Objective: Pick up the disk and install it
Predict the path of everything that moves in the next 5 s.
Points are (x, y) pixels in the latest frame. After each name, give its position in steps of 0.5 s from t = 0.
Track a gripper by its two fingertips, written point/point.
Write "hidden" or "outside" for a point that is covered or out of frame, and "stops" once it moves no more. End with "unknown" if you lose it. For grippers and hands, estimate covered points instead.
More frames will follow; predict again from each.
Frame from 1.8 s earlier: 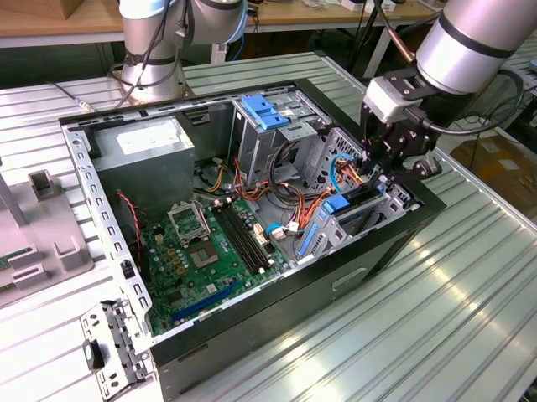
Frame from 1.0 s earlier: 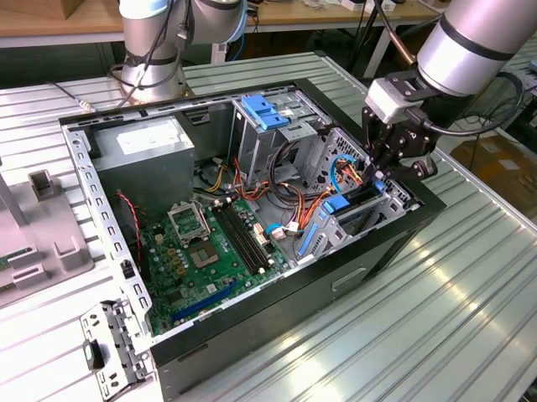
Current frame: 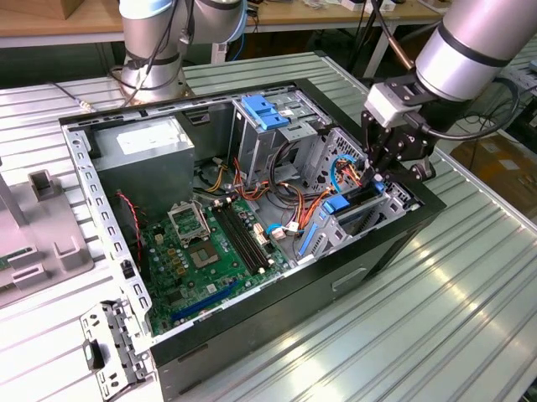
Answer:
gripper: (368, 181)/(368, 181) (374, 174)/(375, 175) (381, 169)/(381, 169) (388, 164)/(389, 164) (389, 163)/(389, 164) (389, 163)/(389, 164) (389, 163)/(389, 164) (384, 157)/(394, 170) (385, 154)/(396, 168) (386, 152)/(397, 165) (384, 150)/(394, 164)

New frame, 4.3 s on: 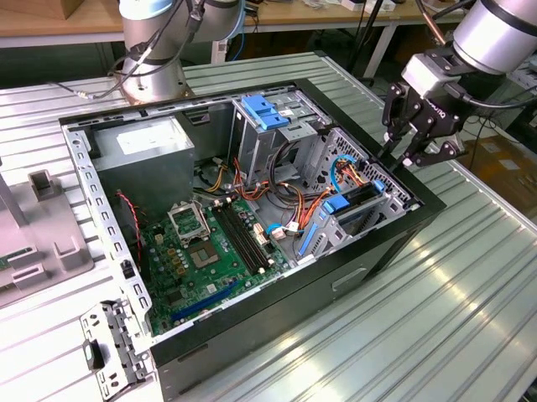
gripper: (386, 153)/(396, 166) (386, 150)/(397, 163) (378, 152)/(389, 166) (369, 154)/(380, 168) (362, 155)/(373, 169) (360, 159)/(370, 172) (362, 163)/(366, 169) (363, 164)/(366, 167) (366, 169)/(369, 172) (366, 174)/(368, 178) (364, 178)/(366, 181)

